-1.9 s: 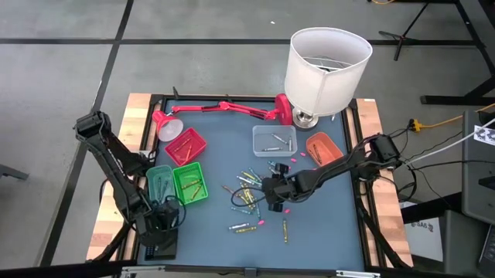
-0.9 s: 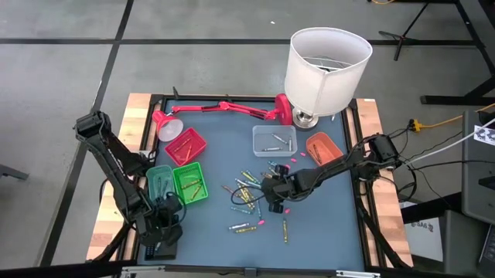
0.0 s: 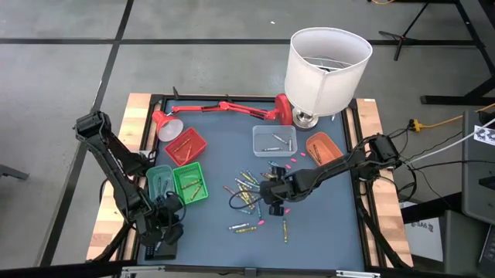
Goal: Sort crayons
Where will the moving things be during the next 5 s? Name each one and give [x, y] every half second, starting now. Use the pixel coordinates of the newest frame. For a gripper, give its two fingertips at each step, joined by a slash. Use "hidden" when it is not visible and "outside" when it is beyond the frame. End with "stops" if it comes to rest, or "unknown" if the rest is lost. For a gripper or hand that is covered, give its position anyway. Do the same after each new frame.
yellow crayon: [269, 176] [269, 177] [270, 178] [254, 182] [239, 187] [229, 189] [227, 189] [227, 189] [227, 190] [220, 192] [210, 190]
robot's left gripper: [180, 222]/[183, 227] [182, 222]/[185, 227] [201, 213]/[202, 219] [210, 200]/[211, 207] [216, 195]/[217, 202] [221, 190]/[222, 197] [226, 188]/[227, 195] [226, 191]/[226, 192] [226, 191]/[226, 192] [224, 196]/[224, 197] [202, 197]/[202, 198]
robot's right gripper: [267, 196]/[268, 188] [269, 198]/[270, 191] [270, 196]/[270, 194] [268, 196]/[268, 195] [249, 190]/[249, 189] [229, 189]/[230, 189] [230, 190]/[230, 189] [230, 190]/[230, 189] [230, 191]/[230, 187] [231, 194]/[232, 185] [239, 194]/[239, 186]

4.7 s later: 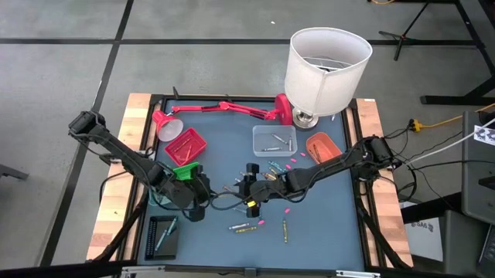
yellow crayon: [215, 192] [206, 189] [198, 186] [191, 183] [191, 184] stops
robot's left gripper: [217, 196]/[217, 197] [191, 196]/[191, 197] [178, 190]/[179, 191] [182, 185]/[182, 186] [184, 181]/[185, 183] [184, 179]/[187, 183] [186, 178]/[188, 182] [186, 178]/[189, 182] [187, 177]/[190, 181] [190, 175]/[193, 179] [197, 175]/[199, 179]

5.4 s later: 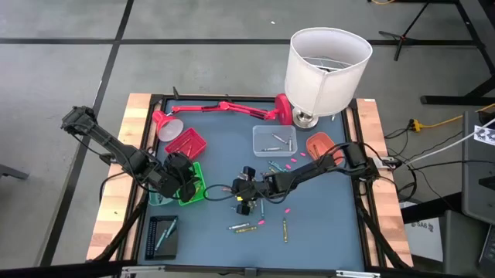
orange-brown crayon: [231, 191] [238, 188] [259, 185] [271, 182] hidden hidden hidden hidden hidden hidden hidden
robot's left gripper: [198, 175]/[200, 179] [198, 175]/[200, 179] [209, 173]/[210, 177] [224, 176]/[226, 181] [227, 177]/[229, 182] [228, 177]/[230, 182] [230, 174]/[232, 178] [231, 169]/[233, 173] [232, 165]/[234, 169] [246, 170]/[246, 175] [245, 174]/[245, 178]
robot's right gripper: [232, 191]/[232, 190] [239, 188]/[239, 187] [257, 183]/[257, 182] [277, 177]/[278, 176] [306, 159]/[306, 158] [327, 155]/[328, 154] [325, 156]/[326, 156] [327, 152]/[328, 151] stops

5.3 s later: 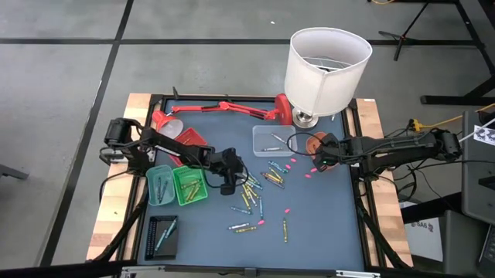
gray crayon: [246, 181] [246, 180] [246, 180] [247, 180] [250, 177] [253, 174] [261, 157] [262, 142] [262, 137] [262, 139] [265, 142]
robot's left gripper: [243, 175]/[242, 179] [240, 177]/[240, 182] [240, 179]/[240, 181] [240, 180]/[240, 180] [241, 178]/[241, 179] [249, 173]/[249, 174] [258, 158]/[258, 158] [259, 144]/[259, 144] stops
robot's right gripper: [324, 153]/[328, 150] [324, 153]/[328, 150] [324, 153]/[328, 150] [322, 153]/[326, 150] [322, 153]/[326, 150] [321, 153]/[325, 150] [319, 152]/[323, 150] [311, 154]/[314, 152] [302, 154]/[305, 151] stops

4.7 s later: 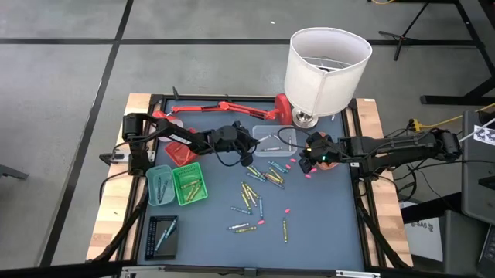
gray crayon: [262, 139] [266, 145] [270, 149] stops
robot's left gripper: [259, 142]/[259, 143] [258, 139]/[259, 143] [259, 142]/[261, 147] [264, 164]/[264, 168] [250, 200]/[249, 204] [241, 209]/[240, 213] [238, 207]/[237, 210] stops
robot's right gripper: [300, 154]/[303, 152] [298, 157]/[301, 154] [287, 168]/[289, 164] [285, 180]/[286, 177] stops

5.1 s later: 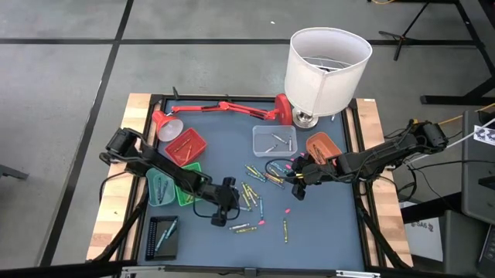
teal crayon: [241, 208] [227, 221] hidden [172, 228] [170, 233] hidden hidden hidden [175, 236] stops
robot's left gripper: [239, 208]/[239, 208] [225, 222]/[225, 223] [172, 244]/[172, 245] [148, 240]/[148, 241] [146, 234]/[148, 238] [160, 234]/[162, 239] [188, 234]/[189, 236] [218, 213]/[219, 217] [231, 221]/[230, 225] [229, 227]/[229, 231] [231, 228]/[231, 232]

